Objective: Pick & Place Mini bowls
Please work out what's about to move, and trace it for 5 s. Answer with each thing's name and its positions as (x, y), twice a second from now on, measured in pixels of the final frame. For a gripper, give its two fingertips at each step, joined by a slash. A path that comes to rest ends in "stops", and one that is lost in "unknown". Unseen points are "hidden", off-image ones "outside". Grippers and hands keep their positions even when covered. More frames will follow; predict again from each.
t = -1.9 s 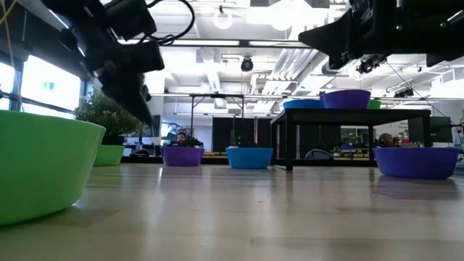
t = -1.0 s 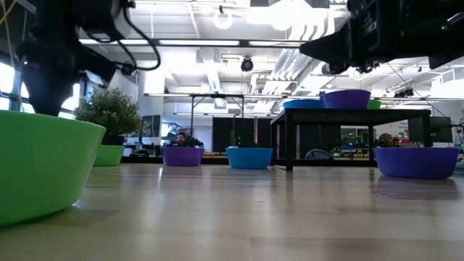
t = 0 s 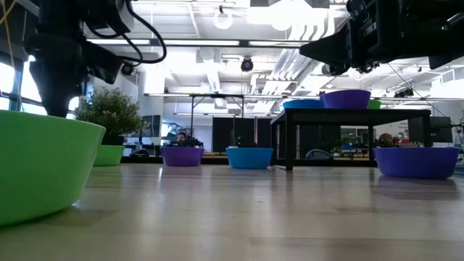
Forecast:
purple mini bowl: hidden hidden hidden (222, 143) (227, 149) (236, 158) (240, 160) (240, 160) (240, 160) (242, 160) (249, 160)
robot's left gripper: (58, 128)/(57, 126) (52, 138)/(47, 136) (67, 152)/(67, 152) (199, 124)/(199, 124) (235, 142)/(235, 141) (235, 141)/(234, 140) (224, 84)/(224, 84) (182, 82)/(182, 82) (179, 85)/(179, 85) stops
robot's right gripper: (299, 50)/(299, 50) (299, 53)/(299, 53) (300, 61)/(300, 61) (299, 61)/(299, 61) (298, 58)/(298, 58) (298, 60)/(298, 60) (294, 58)/(294, 59) (266, 71)/(267, 74) (260, 140)/(257, 137) (254, 163)/(253, 161) (256, 90)/(256, 90)

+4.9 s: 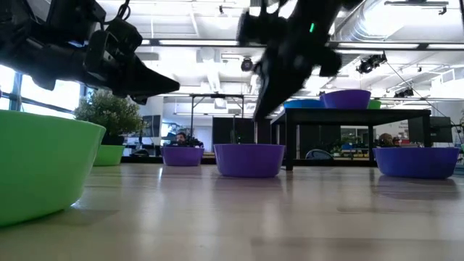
purple mini bowl: (249, 160) (249, 160) (250, 160) (254, 158) (259, 147) (293, 64) (337, 55) (353, 69) (349, 83) (346, 93) (346, 97)
robot's left gripper: (179, 85)/(179, 85) (180, 83)/(180, 83) (180, 83)/(180, 83) (180, 82)/(180, 82) (180, 83)/(180, 83) (180, 83)/(180, 83) (183, 78)/(183, 78) (188, 72)/(188, 72) stops
robot's right gripper: (255, 119)/(255, 119) (260, 96)/(263, 98) (269, 141)/(280, 144) (271, 166)/(281, 169) (275, 165)/(276, 165) (291, 76)/(291, 76) (364, 61)/(365, 61) (359, 87)/(359, 87) (357, 95)/(358, 95) (356, 95)/(360, 96) (353, 85)/(358, 86)

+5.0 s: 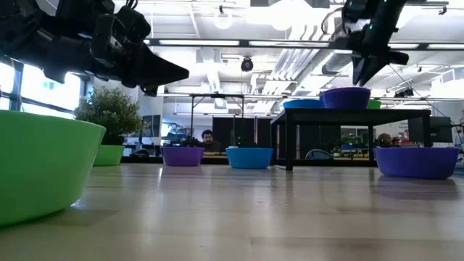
green mini bowl: hidden hidden hidden hidden hidden hidden hidden hidden (335, 46) (331, 63) (352, 86)
robot's left gripper: (188, 73)/(188, 73) (188, 75)/(188, 75) (188, 76)/(188, 76) (190, 79)/(190, 79) (187, 88)/(187, 88) (186, 95)/(186, 95) stops
robot's right gripper: (353, 85)/(358, 86) (332, 71)/(333, 71) (323, 59)/(323, 59) (342, 64)/(342, 64) (439, 87)/(444, 90) outside outside (394, 94)/(395, 94) (323, 37)/(323, 37) (325, 62)/(325, 62) (349, 90)/(349, 90)

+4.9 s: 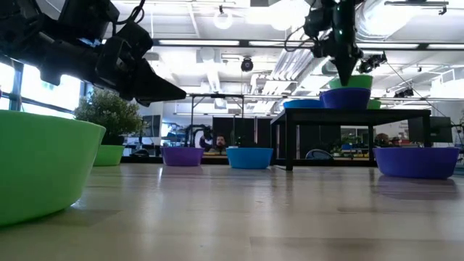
green mini bowl: (351, 85) (356, 92) (360, 100) stops
robot's left gripper: (186, 95)/(186, 95) (186, 95)/(186, 94) (186, 95)/(186, 94) (186, 94)/(186, 94) (185, 94)/(185, 94) (187, 90)/(187, 89) (187, 89)/(187, 89) (187, 89)/(187, 89) (187, 89)/(187, 89) (177, 85)/(177, 85) (179, 107)/(179, 107)
robot's right gripper: (346, 86)/(346, 86) (350, 99)/(350, 99) (349, 98)/(351, 97) (342, 76)/(343, 76) (314, 63)/(314, 63) (308, 42)/(308, 42) (313, 16)/(313, 16) (315, 15)/(315, 16) (323, 24)/(322, 24) (323, 22)/(323, 22) (333, 6)/(333, 6)

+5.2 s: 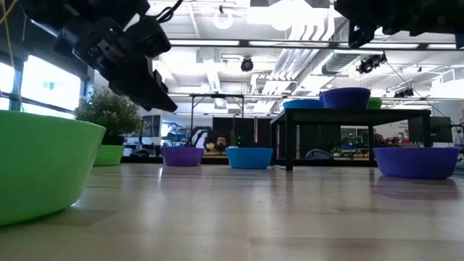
robot's left gripper: (175, 109)/(175, 109) (164, 112)/(164, 112) (170, 112)/(170, 112) (176, 116)/(176, 116) (213, 109)/(213, 109) (231, 115)/(232, 115) (231, 120)/(234, 118) (223, 121)/(230, 116) (225, 135)/(236, 131) (225, 144)/(233, 142) (223, 150)/(230, 148)
robot's right gripper: (336, 4)/(335, 4) (329, 18)/(329, 18) (324, 14)/(324, 15) (327, 11)/(327, 11) (327, 9)/(327, 9) (328, 7)/(328, 7) (327, 8)/(327, 8) (327, 5)/(327, 5) outside outside outside

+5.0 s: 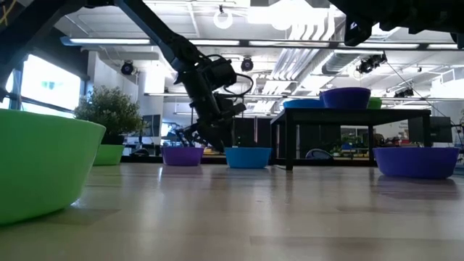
blue mini bowl: (247, 157) (243, 153) (239, 143) (250, 144) (272, 149) (274, 160) (272, 161) (272, 161) (272, 161) (272, 161) (280, 156)
robot's left gripper: (223, 150)/(230, 148) (223, 150)/(225, 150) (219, 126)/(219, 126) (238, 126)/(238, 126) (250, 141)/(250, 141) (247, 126)/(251, 125) (236, 85)/(236, 85) (197, 78)/(197, 77) (180, 82)/(180, 82) (173, 94)/(173, 94) (172, 95)/(172, 95)
robot's right gripper: outside outside outside outside outside outside (320, 12)/(320, 12) (292, 46)/(291, 47) (292, 109)/(286, 107) (291, 162)/(286, 158) (291, 167)/(291, 167)

